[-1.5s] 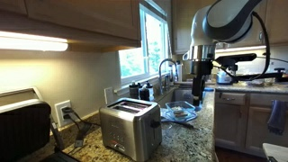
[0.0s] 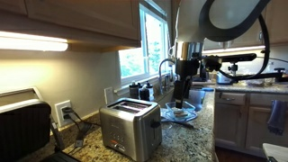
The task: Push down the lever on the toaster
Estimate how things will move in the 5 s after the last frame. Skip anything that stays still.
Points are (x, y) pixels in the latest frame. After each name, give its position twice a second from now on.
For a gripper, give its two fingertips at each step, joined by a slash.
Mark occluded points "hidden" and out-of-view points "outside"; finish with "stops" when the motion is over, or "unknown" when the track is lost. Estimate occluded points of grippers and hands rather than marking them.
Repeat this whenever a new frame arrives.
black toaster lever: (155, 124) (155, 124) (155, 124) (155, 124) (155, 124) (155, 124) (155, 124) (155, 128) (156, 134) stops
black robot gripper: (179, 108)/(186, 99) (170, 112)/(180, 104) (165, 117)/(176, 109) (164, 119)/(174, 111) (163, 120)/(173, 111) (160, 121)/(166, 115) (156, 122)/(159, 120) (155, 127)/(157, 125) (155, 132)/(157, 130) (155, 130)/(157, 128) (156, 125)/(158, 122)

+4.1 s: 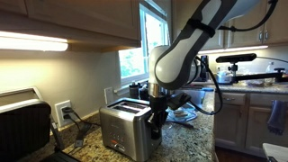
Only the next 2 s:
black robot gripper: (155, 134)/(157, 132) (155, 128)/(157, 126) (156, 123)/(158, 121) (163, 110)/(169, 106) (171, 98)/(181, 91)

